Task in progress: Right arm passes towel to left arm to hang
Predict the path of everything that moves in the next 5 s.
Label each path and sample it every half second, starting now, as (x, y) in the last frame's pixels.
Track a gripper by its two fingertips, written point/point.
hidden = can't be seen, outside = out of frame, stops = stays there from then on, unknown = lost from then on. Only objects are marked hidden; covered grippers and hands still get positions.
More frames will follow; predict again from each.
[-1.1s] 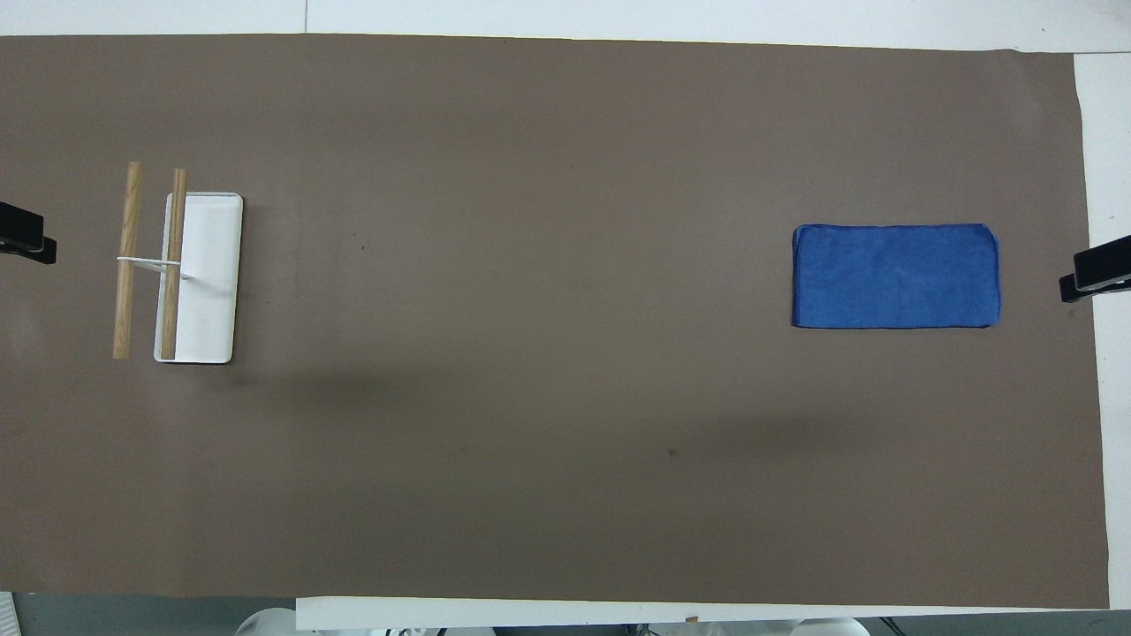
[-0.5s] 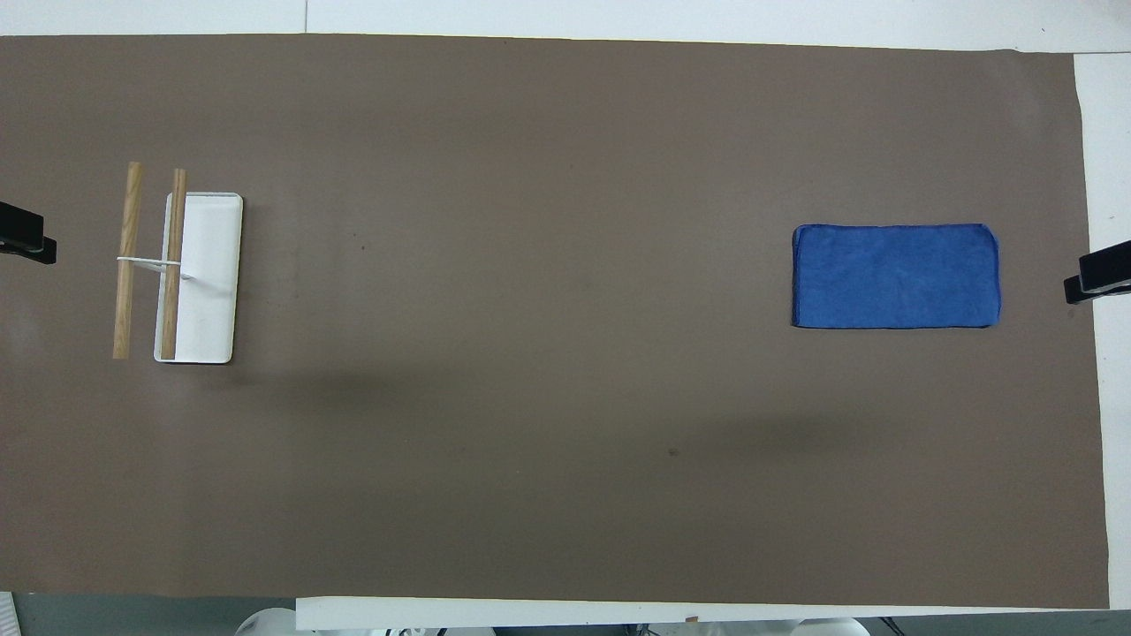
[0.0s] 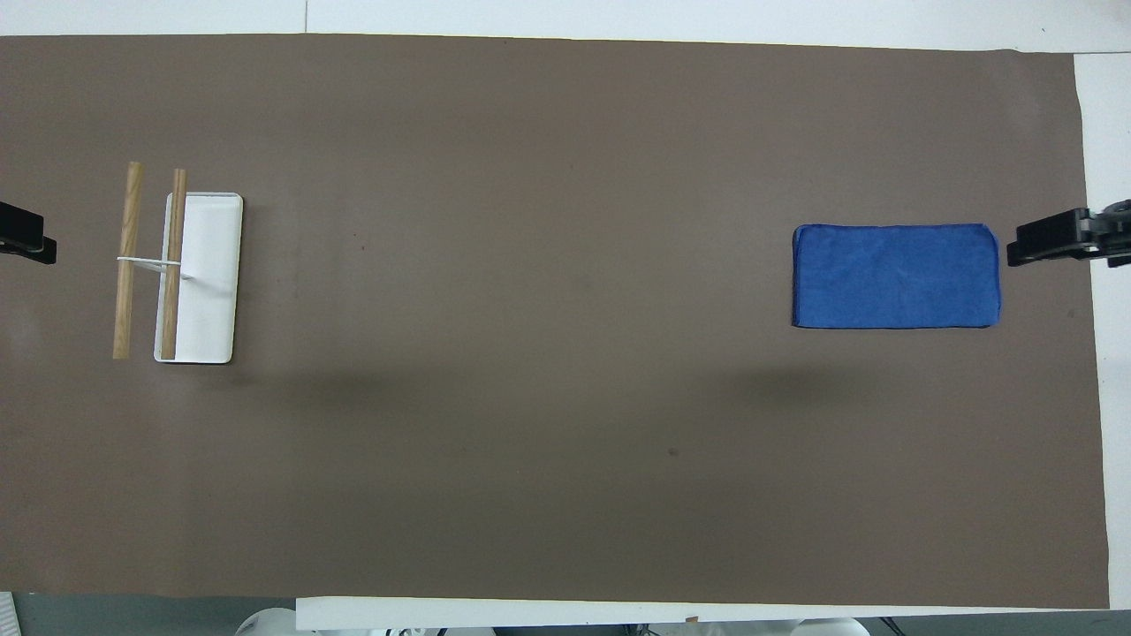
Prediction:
blue towel: (896, 276) (896, 276) (896, 276) (895, 277) (894, 279) (883, 277) (847, 258) (687, 240) (545, 259) (463, 269) (449, 275)
robot's left gripper: (42, 252)/outside (42, 252)/outside (42, 252)/outside (42, 252)/outside (43, 252)/outside (43, 252)/outside (38, 252)/outside (151, 223)/(57, 260) (280, 191)/(216, 255) (339, 210)/(291, 283) (390, 230)/(350, 302)
robot's right gripper: (1114, 255)/(1019, 254) (954, 263)/(885, 265) (940, 288)/(884, 292) (930, 287)/(879, 290) (915, 291)/(887, 293) (904, 295)/(898, 295) (871, 250)/(865, 251) (704, 230)/(700, 226) (561, 235)/(557, 227) (471, 257)/(469, 248) (464, 262)/(462, 253)

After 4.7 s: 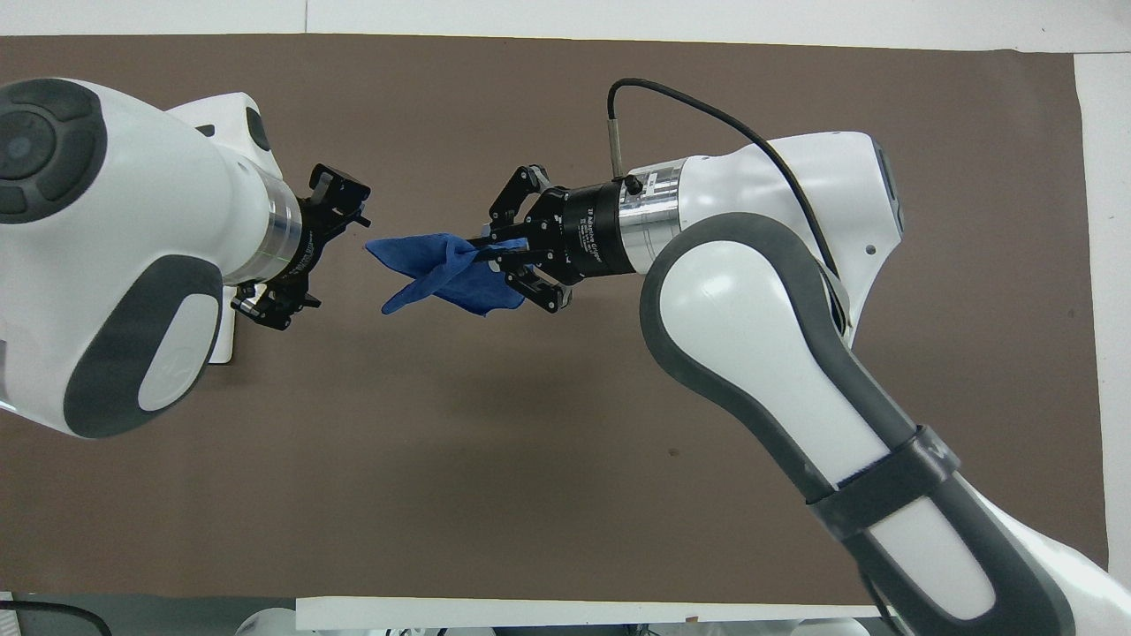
blue towel: (449, 272) (449, 276) (449, 276) (449, 276) (451, 280) (434, 276) (312, 259) (188, 250) (134, 247) (150, 248) (164, 251)
robot's left gripper: (355, 222)/(311, 295) (390, 213)/(352, 285) (397, 204)/(358, 274) (406, 219)/(377, 264) (400, 246)/(393, 256) (363, 254)/(362, 256) (239, 224)/(238, 226) (94, 204)/(92, 205) outside (35, 228)/(22, 238) (10, 221)/outside
robot's right gripper: (471, 256)/(469, 247) (464, 262)/(462, 253) (464, 262)/(462, 253) (464, 262)/(462, 253) (464, 262)/(462, 253) (470, 274)/(460, 241) (620, 270)/(557, 221) (916, 240)/(823, 236) outside/(1071, 251) outside/(1028, 273) outside/(1046, 283)

